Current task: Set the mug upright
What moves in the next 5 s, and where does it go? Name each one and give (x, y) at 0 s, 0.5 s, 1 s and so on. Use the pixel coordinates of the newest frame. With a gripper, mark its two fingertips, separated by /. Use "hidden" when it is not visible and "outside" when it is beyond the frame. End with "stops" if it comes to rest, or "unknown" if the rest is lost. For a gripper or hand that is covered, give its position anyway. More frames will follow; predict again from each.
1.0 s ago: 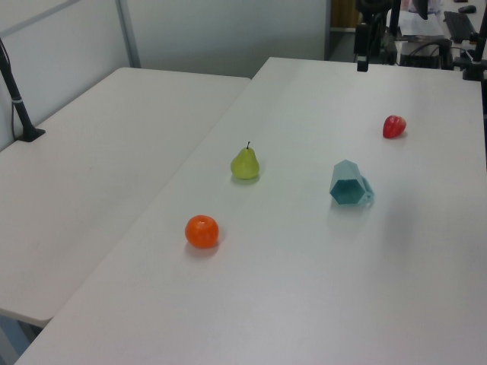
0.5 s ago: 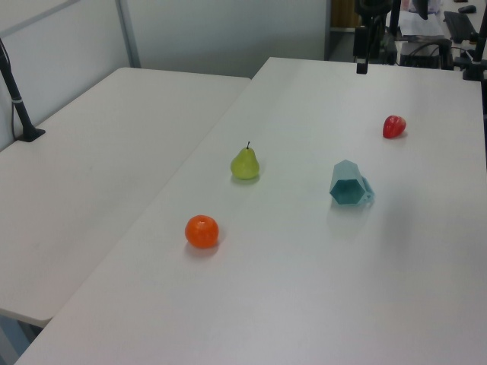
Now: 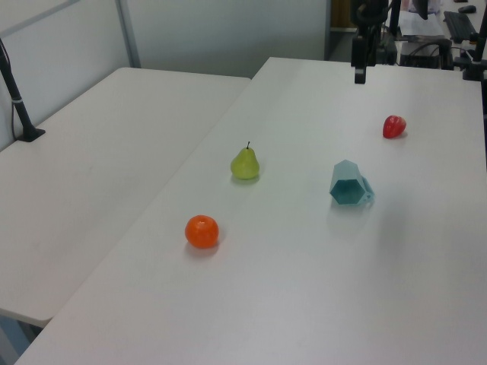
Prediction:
teal hexagonal mug: (349, 184) (349, 184) (349, 184) (349, 184) (349, 184) (350, 183) (352, 167) (350, 166) (337, 186) (330, 195) (329, 195)
black robot gripper: (360, 82)/(356, 65) (364, 117)/(361, 97) (358, 166)/(357, 142) (347, 200)/(348, 172) (340, 209)/(342, 180) (340, 195)/(341, 185) (343, 172)/(343, 164) (345, 153)/(344, 146) (331, 171)/(331, 164) (327, 183)/(325, 173) (330, 180)/(326, 159)

